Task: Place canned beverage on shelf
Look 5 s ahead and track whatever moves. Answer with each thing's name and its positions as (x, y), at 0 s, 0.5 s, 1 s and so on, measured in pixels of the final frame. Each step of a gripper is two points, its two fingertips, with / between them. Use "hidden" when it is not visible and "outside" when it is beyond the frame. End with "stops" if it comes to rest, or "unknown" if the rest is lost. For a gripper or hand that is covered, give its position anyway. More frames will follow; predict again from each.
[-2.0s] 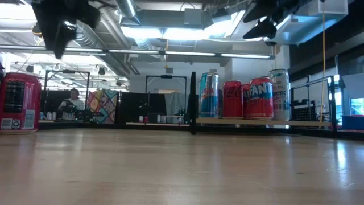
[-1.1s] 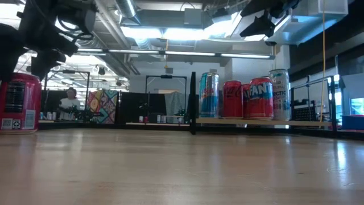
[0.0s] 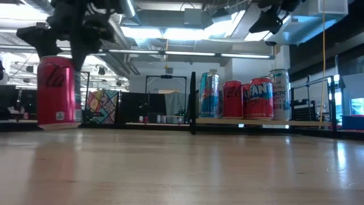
red Coca-Cola Zero can: (59, 93) (72, 98) (81, 100) (82, 100) (82, 100) (82, 100) (87, 97) (125, 82) (200, 55) (231, 74) (232, 90)
robot's left gripper: (47, 72)/(69, 69) (62, 76)/(90, 76) (76, 46)/(105, 32) (42, 47)/(31, 16) (53, 90)/(30, 68) (54, 100)/(28, 83) (53, 100)/(28, 83) (31, 79)/outside (27, 76)/outside (44, 76)/(18, 40) (55, 77)/(37, 43)
robot's right gripper: (259, 6)/(251, 30) outside/(259, 25) outside/(256, 23) outside/(206, 19) (105, 4)/(127, 36) (65, 37)/(94, 60) (68, 71)/(96, 83) (104, 23)/(122, 39) (180, 22)/(188, 30) (223, 55)/(229, 61) (224, 73)/(232, 76)

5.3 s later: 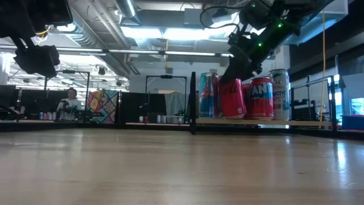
robot's left gripper: (54, 77)/(35, 41) (54, 75)/(35, 38) (54, 75)/(35, 38) (54, 75)/(35, 38) (81, 45)/outside outside outside outside outside (97, 21)/(96, 20) (86, 44)/(86, 43)
robot's right gripper: (222, 81)/(229, 83) (223, 83)/(229, 85) (224, 85)/(232, 86) (224, 84)/(232, 84) (212, 24)/(218, 40) outside outside outside (301, 37)/(299, 39) (296, 47)/(294, 49) (297, 47)/(295, 49)

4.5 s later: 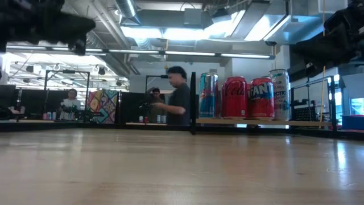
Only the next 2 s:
robot's left gripper: (97, 21)/(96, 20) (86, 44)/(86, 43) stops

